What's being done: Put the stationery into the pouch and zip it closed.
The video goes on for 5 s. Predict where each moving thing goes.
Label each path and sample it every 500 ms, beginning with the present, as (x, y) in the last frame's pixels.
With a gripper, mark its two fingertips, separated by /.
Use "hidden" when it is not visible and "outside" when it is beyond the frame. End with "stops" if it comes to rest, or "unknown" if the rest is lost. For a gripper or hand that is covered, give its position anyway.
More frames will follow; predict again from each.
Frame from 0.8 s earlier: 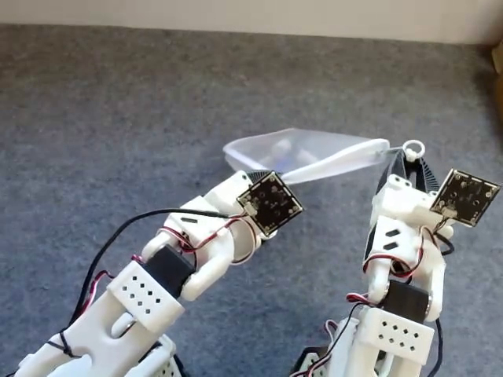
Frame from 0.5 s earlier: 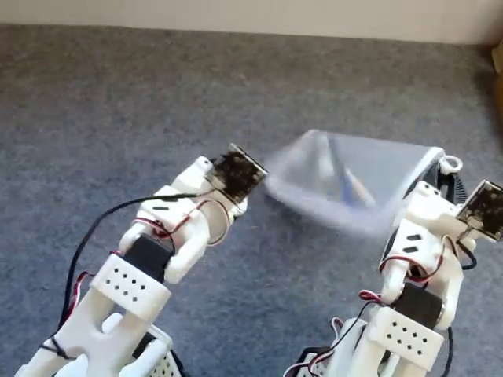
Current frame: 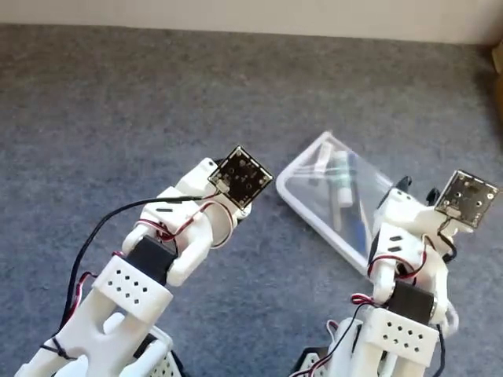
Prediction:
left gripper: (223, 160)/(246, 180) (223, 160)/(246, 179) (223, 160)/(245, 179) (206, 156)/(217, 166) (190, 156)/(193, 159) (183, 181)/(186, 183) (172, 214)/(175, 216) (162, 234)/(166, 237) (153, 250)/(157, 253) (143, 254)/(148, 257) (142, 254)/(147, 257)
right gripper: (409, 177)/(435, 189) (365, 192)/(388, 198) (321, 207)/(340, 207) (315, 206)/(326, 206) (310, 206)/(315, 206) (308, 220)/(313, 219) (301, 239)/(306, 238) (298, 253)/(303, 251) (297, 265)/(302, 263) stops

